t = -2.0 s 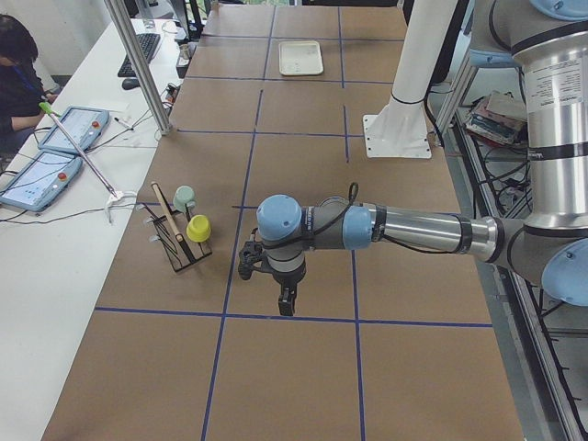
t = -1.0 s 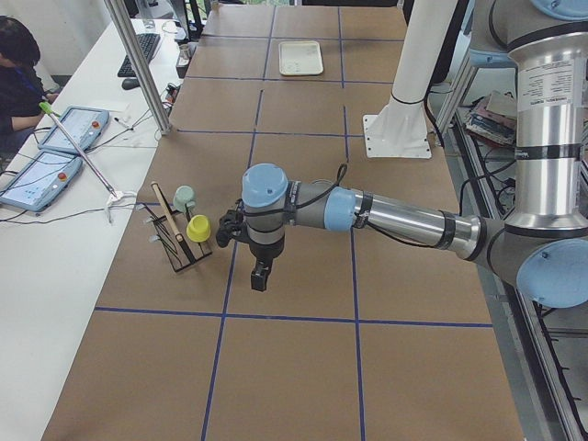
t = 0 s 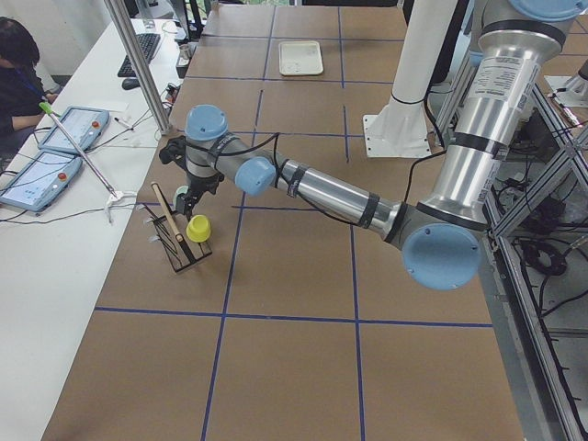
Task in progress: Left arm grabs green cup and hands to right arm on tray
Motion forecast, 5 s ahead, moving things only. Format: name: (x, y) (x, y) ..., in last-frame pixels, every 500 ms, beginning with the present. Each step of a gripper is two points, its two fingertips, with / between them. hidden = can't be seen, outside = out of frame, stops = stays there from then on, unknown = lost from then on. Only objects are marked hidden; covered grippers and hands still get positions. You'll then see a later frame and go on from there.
pale green cup: (184, 198) (184, 198) (184, 198) (184, 198) (184, 198) (184, 198) (184, 196) (183, 191) (183, 186) (186, 174) (204, 159)
robot's left gripper: (189, 213)/(211, 193) (181, 191)/(200, 173) (172, 196)/(190, 178) (175, 199)/(192, 181) (177, 201)/(193, 184) (178, 204)/(194, 187) (179, 206)/(193, 190) (180, 201)/(190, 190) (179, 191)/(189, 178) (183, 177)/(193, 162) (204, 164)/(210, 148)

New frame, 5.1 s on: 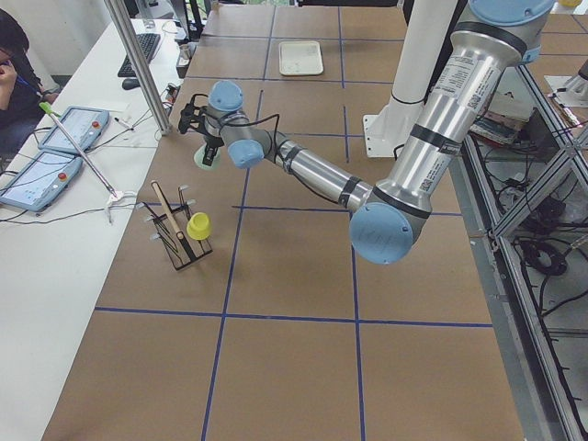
pale green cup: (207, 157) hidden hidden hidden hidden (313, 74) (318, 73) (322, 71) stops
robot's left gripper: (208, 163)/(213, 147) (227, 149)/(230, 133) (249, 132)/(250, 115) (275, 118)/(276, 100) (294, 104)/(295, 87) (308, 91)/(309, 74) (320, 84)/(320, 67) stops
robot's right gripper: (298, 10)/(296, 5) (289, 18)/(286, 16) (285, 29)/(284, 32) (288, 27)/(286, 39) (302, 38)/(300, 57) (311, 42)/(310, 64) (311, 42)/(310, 65) (310, 45)/(310, 67) (314, 48)/(314, 70) stops

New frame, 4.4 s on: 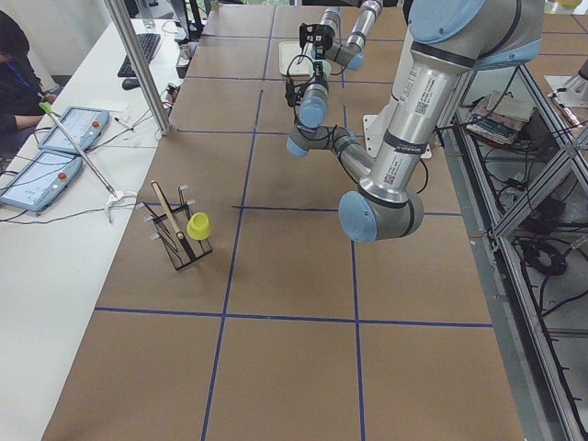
pale green cup: (322, 70) (322, 70) (322, 70) (322, 70) (322, 70) (322, 69) (321, 69) (314, 72) (304, 75) (286, 74) (278, 63)
robot's left gripper: (320, 83)/(320, 66) (320, 83)/(320, 66) (320, 83)/(320, 66) (320, 83)/(320, 66) (320, 82)/(319, 65) (320, 81)/(319, 64) (318, 84)/(317, 62) (303, 85)/(300, 61) (275, 104)/(273, 79) (253, 138)/(253, 115) (244, 167)/(248, 147)
robot's right gripper: (315, 47)/(315, 70) (315, 49)/(314, 71) (315, 51)/(315, 72) (315, 58)/(315, 68) (315, 59)/(315, 68) (315, 61)/(315, 67) (315, 63)/(315, 64) (315, 63)/(315, 64) (300, 76)/(300, 76) (278, 81)/(278, 82) (276, 66)/(276, 65)

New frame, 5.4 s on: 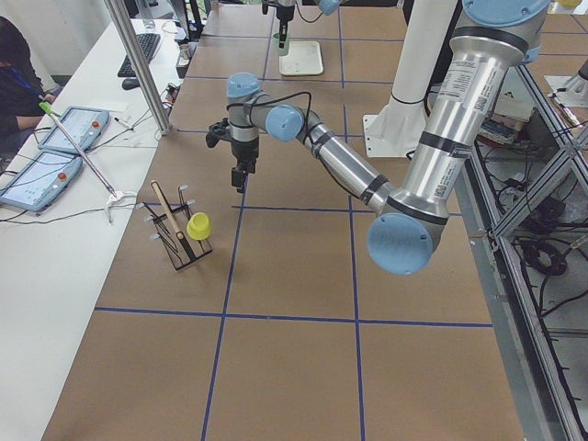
pale green cup: (282, 46) (289, 36) (295, 26) (295, 35) (295, 43) (295, 48) stops
robot's left gripper: (241, 192)/(251, 174) (243, 255)/(256, 229) (280, 314)/(287, 282) (291, 323)/(297, 290) (291, 323)/(296, 289) (290, 323)/(296, 289) (289, 322)/(295, 288) (287, 320)/(294, 287) (289, 321)/(295, 287) (292, 324)/(298, 290) (296, 327)/(301, 293)
robot's right gripper: (280, 50)/(280, 50) (286, 34)/(286, 33) (294, 31)/(293, 31) (294, 32)/(294, 32) (293, 46)/(293, 46) (294, 54)/(294, 53) (295, 54)/(294, 47) (297, 22)/(294, 13) (310, 8)/outside (314, 8)/(311, 1) (314, 8)/(311, 1)

